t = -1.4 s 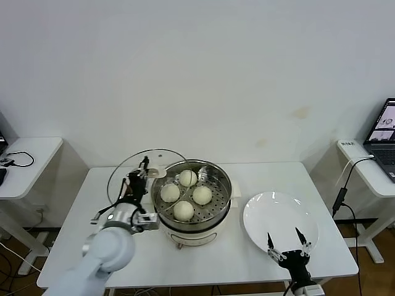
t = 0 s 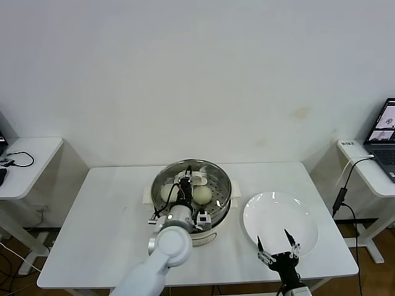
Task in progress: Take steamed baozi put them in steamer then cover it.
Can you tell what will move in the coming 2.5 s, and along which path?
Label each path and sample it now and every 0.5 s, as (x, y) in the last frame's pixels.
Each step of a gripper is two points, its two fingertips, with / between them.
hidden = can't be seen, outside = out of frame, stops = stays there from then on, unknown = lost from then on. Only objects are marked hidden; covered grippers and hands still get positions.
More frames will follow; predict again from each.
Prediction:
robot's left gripper: (191, 165)/(191, 167) (191, 166)/(191, 168) (191, 167)/(191, 171) (187, 165)/(190, 180) (174, 177)/(188, 195) (116, 205)/(147, 212)

